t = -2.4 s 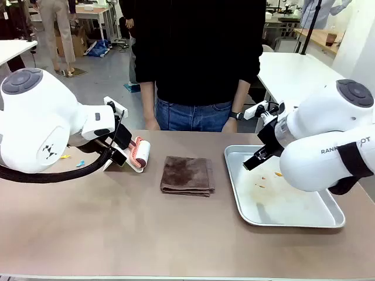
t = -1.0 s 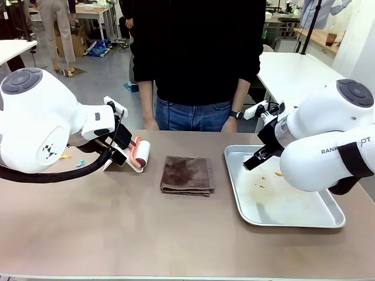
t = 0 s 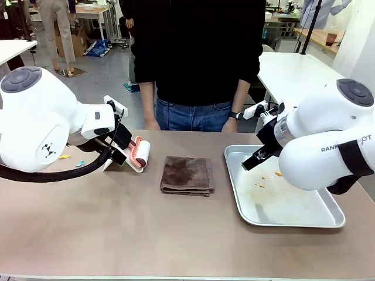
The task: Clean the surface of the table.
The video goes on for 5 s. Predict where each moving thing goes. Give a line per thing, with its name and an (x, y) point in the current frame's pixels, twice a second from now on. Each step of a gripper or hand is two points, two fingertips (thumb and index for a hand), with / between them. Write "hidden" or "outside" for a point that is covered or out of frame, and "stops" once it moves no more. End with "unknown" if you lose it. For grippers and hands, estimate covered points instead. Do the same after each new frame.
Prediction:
robot's left gripper: (122, 164)/(102, 151) (112, 144)/(90, 130) (80, 119)/(56, 113) (31, 114)/(21, 127) (20, 106)/(18, 127) (33, 112)/(30, 134) (28, 112)/(26, 134) (38, 107)/(32, 128) (74, 109)/(58, 122) (100, 117)/(80, 124) (111, 121)/(90, 130)
robot's right gripper: (264, 154)/(244, 166) (276, 137)/(256, 146) (315, 127)/(297, 125) (358, 147)/(357, 129) (359, 160)/(363, 139) (359, 157)/(363, 135) (359, 159)/(363, 137) (347, 148)/(344, 130) (287, 132)/(271, 124) (239, 138)/(216, 137) (226, 161)/(199, 161)

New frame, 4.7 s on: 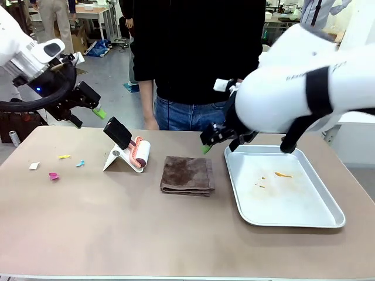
robot's left gripper: (104, 118)/(83, 126) (116, 121)/(96, 131) (124, 124)/(105, 136) (128, 124)/(108, 135) (127, 123)/(107, 134) (127, 126)/(107, 136) (128, 127)/(109, 137) (129, 127)/(110, 137) (124, 136)/(119, 138) stops
robot's right gripper: (230, 149)/(205, 149) (224, 165)/(196, 165) (223, 164)/(196, 161) (221, 167)/(194, 164) (214, 171)/(188, 167) (209, 175)/(184, 172) (215, 174)/(190, 173) (216, 175)/(190, 174) (204, 177)/(199, 177) stops

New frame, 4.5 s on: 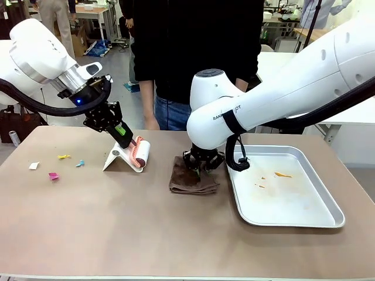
pink lint roller with black handle: (131, 144) (131, 138) (131, 129) (115, 114) (82, 104) (28, 125) (7, 126) (4, 128) stops
brown cloth: (193, 176) (191, 176) (188, 176) (196, 175) (225, 170) (289, 151) (314, 151) (319, 151) stops
hand on the left: (159, 133)/(154, 141) (159, 133)/(154, 141) (159, 133)/(154, 141) (159, 133)/(154, 141) (160, 133)/(155, 141) (160, 133)/(155, 141) (162, 133)/(157, 141) (169, 133)/(164, 140) (166, 132)/(161, 139) (147, 126)/(137, 134) (123, 119)/(108, 127)
hand on the right: outside outside outside outside (220, 135)/(224, 142) (220, 135)/(224, 142) (222, 136)/(226, 143) (228, 134)/(232, 141) (227, 134)/(231, 141) (224, 134)/(229, 141) (222, 134)/(226, 141)
robot's left gripper: (124, 135)/(119, 137) (124, 135)/(119, 137) (124, 122)/(120, 124) (109, 104)/(105, 107) (63, 96)/(62, 102) outside outside stops
robot's right gripper: (205, 176)/(199, 176) (204, 176)/(201, 176) (197, 174)/(194, 173) (185, 155)/(183, 153) (223, 155)/(223, 152) (294, 140)/(295, 136) (330, 137)/(332, 134) (326, 140)/(328, 136) stops

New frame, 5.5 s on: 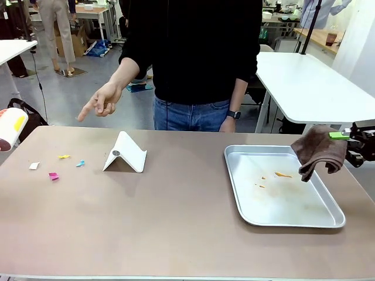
pink lint roller with black handle: (4, 129) (4, 129) (5, 135) (6, 147) (6, 158) (8, 164) (11, 165) (22, 164) (36, 161) (50, 161) (65, 160)
pink paper scrap: (54, 176) (54, 176) (54, 176) (54, 176) (54, 176) (54, 176) (54, 176) hidden hidden hidden (86, 166)
hand on the left: (100, 112)/(79, 121) (100, 114)/(80, 122) (100, 115)/(81, 123) (100, 116)/(81, 124) (100, 116)/(81, 124) (116, 120)/(102, 126) (142, 128)/(135, 130) (145, 131)/(140, 134) (142, 132)/(138, 138) (149, 132)/(144, 139) (156, 134)/(151, 141)
robot's left gripper: outside outside outside outside outside outside outside outside (15, 156)/(13, 161) (35, 156)/(33, 160) (50, 155)/(48, 160)

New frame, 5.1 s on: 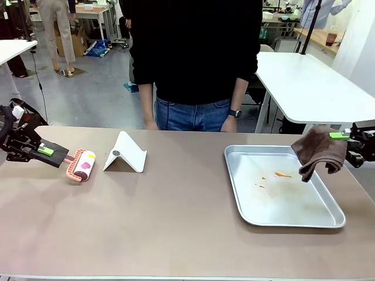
pink lint roller with black handle: (67, 160) (54, 149) (11, 137) hidden hidden hidden hidden (16, 142) (22, 146) (28, 147) (33, 150)
pink paper scrap: (86, 166) (71, 154) hidden hidden hidden hidden hidden (29, 143) (36, 149) (45, 152) (56, 157)
hand on the left: (158, 134)/(153, 141) (164, 133)/(159, 140) (166, 132)/(161, 139) stops
hand on the right: (221, 134)/(226, 141) (224, 135)/(229, 142) (229, 135)/(233, 142) stops
robot's left gripper: (52, 155)/(49, 159) (42, 148)/(40, 153) outside outside outside outside outside outside (1, 139)/outside (7, 142)/(5, 146) (16, 145)/(13, 149)

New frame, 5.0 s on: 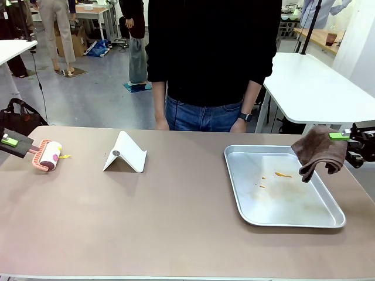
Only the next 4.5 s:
pink lint roller with black handle: (33, 150) (46, 150) (59, 148) (50, 145) (17, 143) (3, 142) stops
blue paper scrap: hidden hidden (85, 147) (75, 144) (39, 138) (21, 137) (16, 139) (11, 142) stops
yellow paper scrap: (64, 156) (64, 156) hidden hidden (18, 145) (14, 147) (9, 149) (4, 152) stops
robot's left gripper: (16, 145)/(13, 149) (30, 145)/(27, 149) (45, 145)/(42, 149) (35, 128)/(34, 133) outside outside outside stops
robot's right gripper: (327, 140)/(329, 136) (327, 140)/(329, 136) (327, 140)/(329, 136) (327, 140)/(329, 136) (327, 140)/(329, 136) (327, 140)/(329, 136) (327, 140)/(329, 136) (327, 140)/(329, 136) (327, 140)/(329, 136) (322, 146)/(323, 142)

